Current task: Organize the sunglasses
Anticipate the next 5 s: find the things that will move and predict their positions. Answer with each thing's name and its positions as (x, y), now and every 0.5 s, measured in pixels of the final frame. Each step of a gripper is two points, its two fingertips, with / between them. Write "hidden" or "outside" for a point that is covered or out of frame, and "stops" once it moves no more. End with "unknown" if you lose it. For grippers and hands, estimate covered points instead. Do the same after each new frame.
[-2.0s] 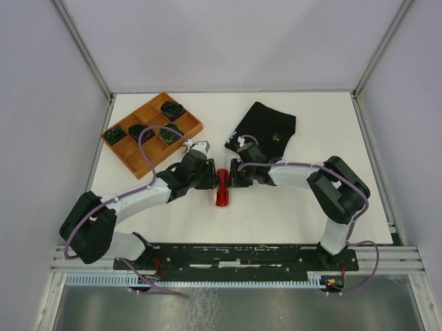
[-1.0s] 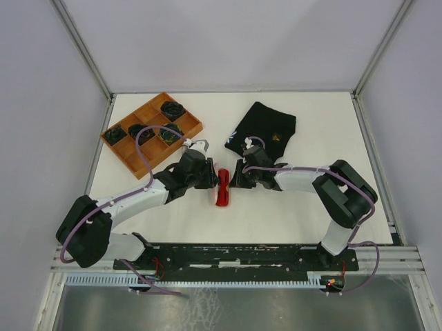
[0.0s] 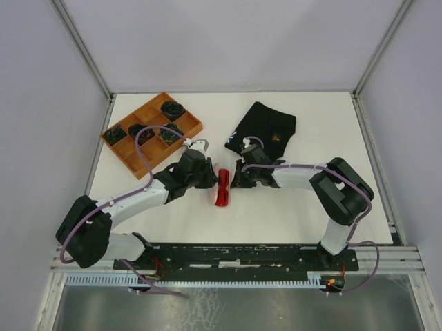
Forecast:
pink glasses case: (220, 186) (220, 186) (221, 188) (220, 189) (220, 190) (219, 183) (216, 172) (213, 161) (214, 158) stops
robot's left gripper: (213, 179)/(217, 179) (214, 180)/(218, 180) (220, 184)/(225, 184) (212, 182)/(226, 183) (210, 184)/(232, 188) (213, 187)/(227, 189) (208, 163)/(223, 163) (205, 158)/(220, 158) (205, 156)/(225, 157) (197, 129)/(220, 128) (169, 149)/(192, 147)
robot's right gripper: (232, 186)/(233, 186) (230, 186)/(231, 187) (229, 186)/(231, 186) (236, 181)/(241, 181) (252, 174)/(267, 177) (260, 171)/(276, 174) (261, 173)/(277, 175) (263, 174)/(279, 176) (264, 176)/(281, 178) (276, 153)/(298, 152) (302, 160)/(326, 159)

